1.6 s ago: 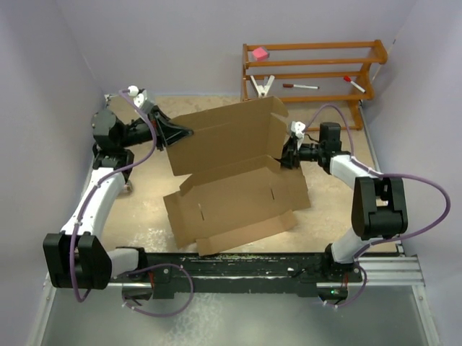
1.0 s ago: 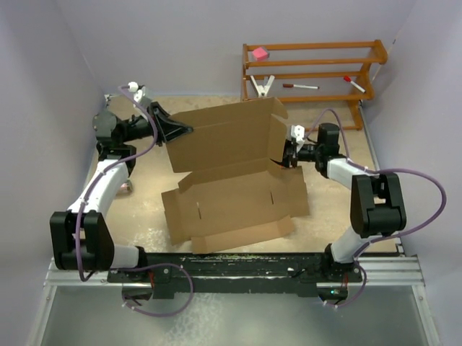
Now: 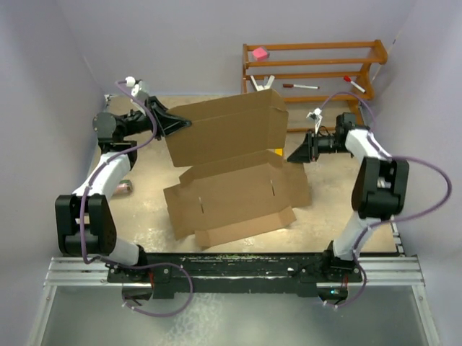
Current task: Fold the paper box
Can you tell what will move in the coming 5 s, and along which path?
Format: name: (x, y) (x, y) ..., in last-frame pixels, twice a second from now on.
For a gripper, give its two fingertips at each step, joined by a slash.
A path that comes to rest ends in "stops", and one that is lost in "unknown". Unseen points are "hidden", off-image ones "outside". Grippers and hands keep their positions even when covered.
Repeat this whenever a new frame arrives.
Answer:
brown cardboard box: (235, 169) (235, 167) (235, 165) (235, 163) (236, 161) (236, 161) (236, 163) (237, 163) (238, 157) (239, 153) (240, 153)
robot's left gripper: (190, 121)/(190, 121) (190, 116)/(190, 116) (190, 117)/(190, 117) (190, 117)/(190, 117) (191, 118)/(191, 118) (192, 118)/(192, 118) (193, 121)/(193, 121) (191, 117)/(191, 117) (191, 115)/(191, 115) (192, 111)/(192, 111) (192, 110)/(192, 110)
robot's right gripper: (287, 159)/(288, 157) (295, 138)/(297, 133) (284, 148)/(286, 144) (278, 156)/(279, 151) (269, 158)/(270, 153) (270, 150)/(271, 144) (276, 151)/(278, 144) (278, 165)/(277, 154) (293, 159)/(296, 132) (302, 145)/(309, 116) (289, 152)/(291, 124)

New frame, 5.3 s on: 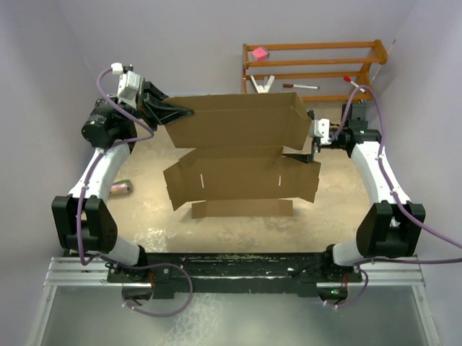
brown cardboard box: (240, 154) (240, 152) (240, 148) (240, 145) (237, 138) (227, 132) (224, 132) (222, 132) (221, 133) (219, 136) (217, 139)
robot's left gripper: (193, 110)/(193, 110) (193, 110)/(193, 110) (193, 109)/(193, 109) (194, 109)/(194, 109) (180, 99)/(180, 99) (171, 106)/(171, 106) (171, 108)/(171, 108) stops
robot's right gripper: (282, 154)/(283, 125) (278, 155)/(277, 133) (277, 150)/(277, 150) (277, 150)/(277, 150) (310, 150)/(314, 130) (329, 131)/(343, 109) (297, 153)/(297, 152) (286, 159)/(286, 159) (273, 162)/(273, 162) (269, 174)/(269, 174) (263, 180)/(263, 180)

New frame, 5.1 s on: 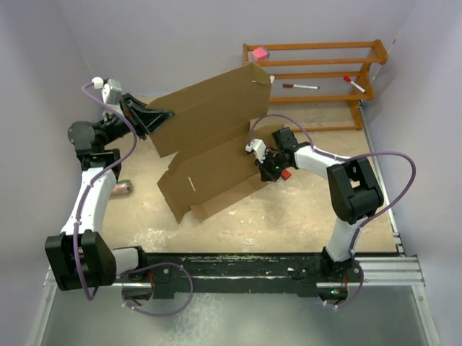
brown cardboard box: (217, 140) (216, 141) (221, 142) (222, 143) (218, 143) (214, 144) (212, 144) (212, 146) (210, 147) (211, 150) (211, 154)
robot's left gripper: (172, 111)/(172, 111) (172, 111)/(172, 111) (172, 111)/(172, 111) (172, 112)/(172, 112) (172, 108)/(172, 108) (178, 108)/(178, 108) (183, 130)/(183, 130) (183, 132)/(183, 132) (183, 133)/(183, 133) (183, 139)/(183, 139) (184, 141)/(184, 141)
robot's right gripper: (262, 180)/(262, 180) (264, 176)/(264, 175) (286, 155)/(294, 139) (288, 145)/(299, 129) (291, 139)/(291, 139) (269, 131)/(270, 131) (268, 146)/(268, 146) (267, 148)/(267, 148) (261, 152)/(261, 152) (260, 157)/(261, 153) (273, 157)/(277, 148)

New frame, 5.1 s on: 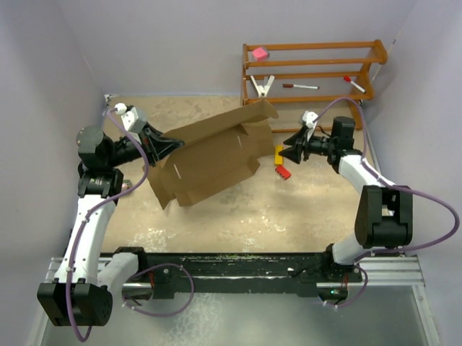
brown cardboard box: (211, 154) (215, 156) (217, 158) (216, 160) (215, 164) (216, 168) (216, 171) (216, 170) stops
robot's left gripper: (184, 141)/(184, 141) (184, 143)/(184, 143) (185, 145)/(185, 145) (185, 148)/(185, 148) (187, 152)/(187, 152) (188, 157)/(188, 157) (188, 165)/(188, 165) (189, 169)/(189, 169) (190, 166)/(190, 166) stops
robot's right gripper: (278, 153)/(282, 143) (287, 122)/(288, 121) (272, 137)/(274, 135) (262, 150)/(265, 141) (262, 161)/(265, 150) (257, 169)/(260, 156) (258, 165)/(263, 153) (254, 163)/(261, 153) (252, 162)/(259, 152) stops

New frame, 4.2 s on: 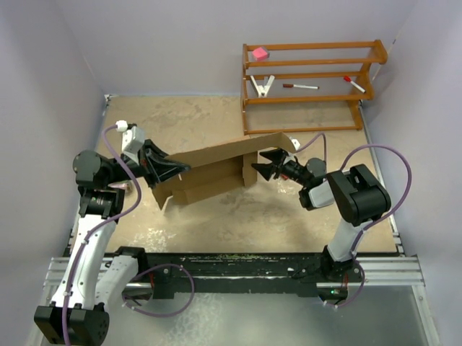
brown cardboard box: (215, 169) (215, 168) (215, 166) (214, 164) (214, 163) (214, 162) (214, 159) (213, 156) (212, 156) (213, 158) (214, 165)
robot's left gripper: (190, 165)/(190, 165) (190, 165)/(190, 165) (190, 164)/(190, 164) (191, 161)/(191, 161) (191, 160)/(191, 160) (191, 160)/(191, 160) (191, 156)/(191, 156) (191, 152)/(191, 152) (190, 144)/(190, 145) (177, 132)/(184, 139) (170, 132)/(183, 141)
robot's right gripper: (252, 163)/(259, 152) (252, 160)/(256, 154) (249, 160)/(257, 149) (247, 158)/(250, 154) (244, 159)/(252, 148) (245, 160)/(254, 148) (245, 158)/(252, 147) (248, 152)/(249, 150) (250, 148)/(251, 147) stops

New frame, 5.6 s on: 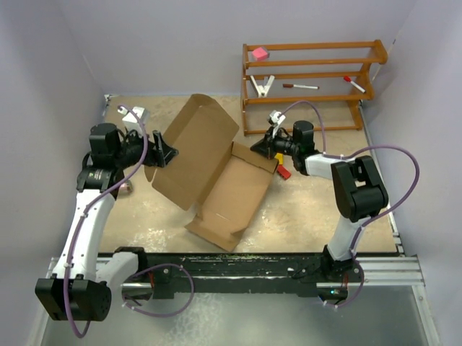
brown cardboard box: (214, 173) (215, 175) (216, 175) (215, 170) (214, 165) (214, 166) (214, 164) (214, 159) stops
robot's left gripper: (161, 146)/(177, 151) (159, 162)/(171, 163) (165, 169)/(168, 169) (171, 157)/(171, 157) (172, 149)/(172, 149) (172, 149)/(172, 149) (172, 147)/(172, 147) (173, 141)/(173, 141) stops
robot's right gripper: (251, 147)/(251, 147) (252, 150)/(252, 150) (252, 150)/(252, 150) (253, 146)/(253, 146) (247, 150)/(247, 150) (248, 151)/(249, 150) (250, 159)/(254, 154) (255, 157)/(255, 157) (253, 158)/(257, 154) (249, 154)/(254, 148) (252, 156)/(256, 151)

